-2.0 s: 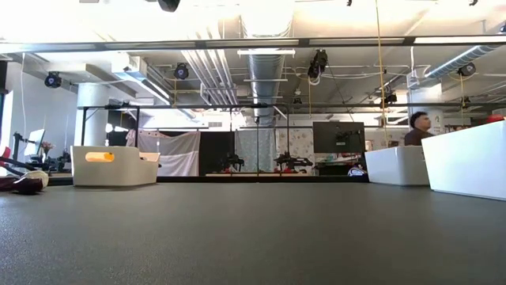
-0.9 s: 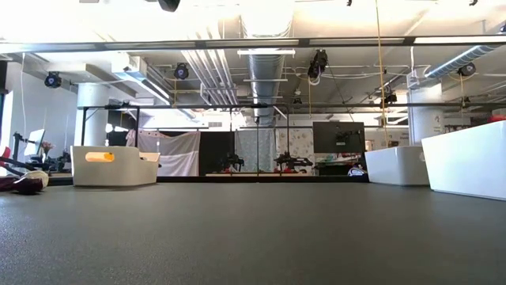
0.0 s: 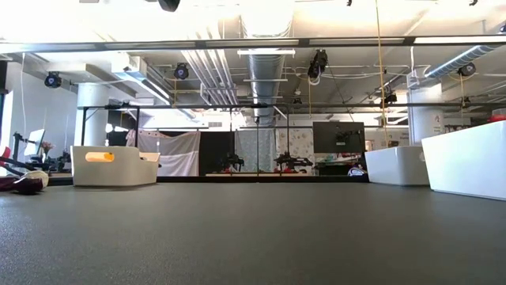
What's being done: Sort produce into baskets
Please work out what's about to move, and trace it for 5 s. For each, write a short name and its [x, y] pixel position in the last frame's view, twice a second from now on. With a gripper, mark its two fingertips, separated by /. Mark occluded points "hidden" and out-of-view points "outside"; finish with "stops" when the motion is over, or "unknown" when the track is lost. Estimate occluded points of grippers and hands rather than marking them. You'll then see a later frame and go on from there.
large garlic bulb: hidden hidden hidden hidden hidden hidden hidden hidden hidden [236, 127] [280, 156]
left gripper: outside outside outside outside outside outside outside outside outside [242, 141]/[234, 147] [293, 170]/[280, 181]
right gripper: outside outside [498, 144]/[504, 147] [496, 128]/[504, 131] [359, 22]/[372, 31] [351, 21]/[362, 28] [352, 17]/[364, 26] [353, 14]/[366, 25] [353, 18]/[365, 29] [382, 71]/[385, 77] [379, 112]/[383, 117]

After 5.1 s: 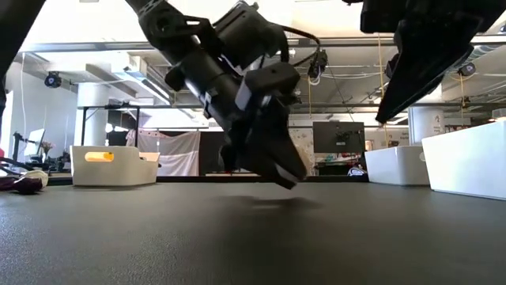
large garlic bulb: [291, 164] [350, 178] [338, 180] [323, 180] [312, 180] [301, 180] [318, 97] [492, 75] hidden hidden hidden
left gripper: [305, 177]/[291, 189] [298, 159]/[283, 176] [273, 115]/[257, 132] [258, 121]/[244, 135] [247, 141]/[234, 151] [236, 161]/[224, 167] [235, 158]/[225, 166] [250, 146]/[236, 157] [255, 143]/[240, 153] [187, 89]/[180, 101] [96, 100]/[92, 108]
right gripper: [376, 120]/[382, 123] [350, 122]/[360, 120] [335, 130]/[340, 133] [317, 144]/[329, 154] [298, 160]/[321, 177] [278, 176]/[313, 199] [298, 97]/[323, 113] [478, 81]/[498, 78] [504, 120]/[504, 119] [498, 125]/[504, 127] [391, 35]/[419, 51]

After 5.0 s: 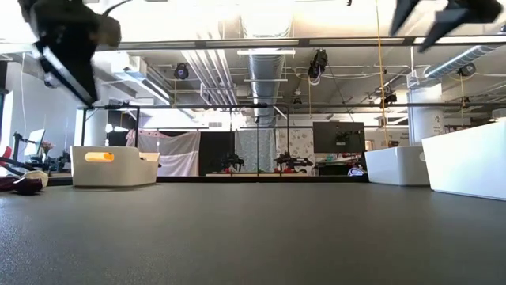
small white garlic bulb: [34, 180] [34, 180] [34, 180] [34, 180] [34, 180] [43, 181] [96, 175] [192, 140] [245, 139] [260, 171] [282, 188]
dark purple vegetable: [28, 186] [28, 186] [28, 186] [28, 186] [14, 185] [18, 185] [32, 185] [38, 185] stops
left gripper: [96, 100]/[92, 108] [37, 120]/[28, 132] [37, 139]/[21, 143] [51, 172]/[39, 169] [13, 191]/[18, 185] [32, 194]/[34, 188] [96, 186]/[92, 179] [202, 143]/[190, 147] [260, 139]/[244, 148] [276, 172]/[259, 178] [273, 162]/[258, 177]
right gripper: [391, 35]/[419, 51] [343, 23]/[368, 44] [311, 37]/[336, 53] [308, 38]/[330, 53] [309, 38]/[332, 52] [310, 39]/[332, 52] [318, 27]/[336, 41] [331, 33]/[347, 44] [339, 42]/[353, 52] [341, 47]/[353, 58] [337, 47]/[349, 61]

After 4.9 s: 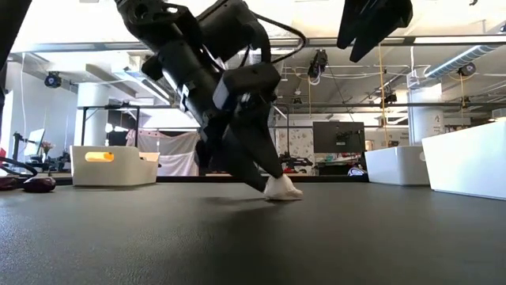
small white garlic bulb: [282, 188] [282, 187] [282, 187] [282, 187] [282, 187] [300, 155] [396, 85] hidden hidden hidden hidden
left gripper: [280, 177]/[264, 192] [247, 102]/[235, 121] [222, 40]/[213, 62] [197, 19]/[190, 43] [165, 15]/[162, 39] [159, 16]/[159, 40] [212, 7]/[214, 28] [244, 4]/[246, 28] [244, 11]/[246, 40] [240, 19]/[241, 52] [217, 33]/[218, 64]
right gripper: [341, 48]/[353, 62] [320, 44]/[331, 60] [306, 55]/[314, 71] [291, 136]/[296, 147] [279, 186]/[278, 194] [297, 157]/[292, 165] [393, 84]/[387, 92] [463, 71]/[457, 78] [487, 104]/[484, 110] [504, 126]/[504, 131] [504, 106]/[504, 111]

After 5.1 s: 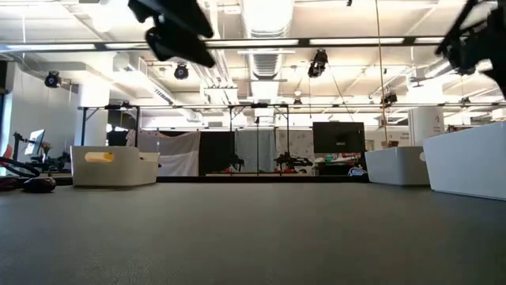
dark purple vegetable: [39, 185] [39, 185] [39, 185] [39, 185] [26, 186] [35, 185] [172, 162] [276, 164] [296, 178] stops
left gripper: [212, 36]/[213, 66] [130, 101]/[127, 113] [54, 154]/[47, 152] [37, 177]/[49, 170] [24, 198]/[28, 191] [35, 195]/[37, 189] [175, 167]/[172, 166] [282, 166]/[274, 167] [301, 178]/[293, 179] [303, 179]/[295, 180] [293, 146]/[285, 152]
right gripper: [504, 101]/[504, 107] [402, 36]/[425, 56] [374, 24]/[374, 28] [373, 22]/[372, 27] [373, 22]/[372, 27] [373, 22]/[372, 27] [373, 22]/[372, 27] [373, 22]/[372, 27] [373, 22]/[372, 27] [373, 22]/[372, 27] [367, 15]/[370, 21]

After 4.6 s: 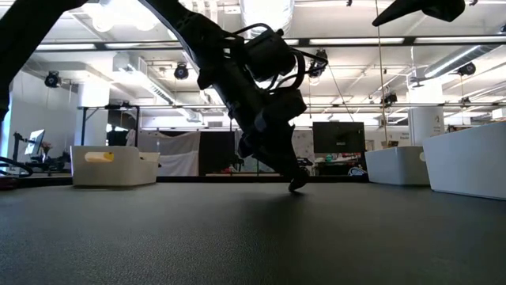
left gripper: [303, 179]/[295, 180] [290, 138]/[282, 145] [277, 97]/[269, 109] [260, 54]/[254, 69] [228, 34]/[223, 53] [207, 0]/[209, 22] [195, 0]/[196, 13] [194, 0]/[195, 13] [192, 0]/[194, 13] [181, 0]/[183, 12] [179, 0]/[181, 20]
right gripper: [373, 22]/[372, 27] [366, 13]/[369, 20] [359, 4]/[366, 12] [345, 1]/[361, 7] [326, 11]/[348, 28] [311, 48]/[330, 67] [294, 62]/[322, 87] [284, 49]/[310, 79] [248, 41]/[277, 69] [239, 62]/[268, 82] [240, 98]/[264, 112]

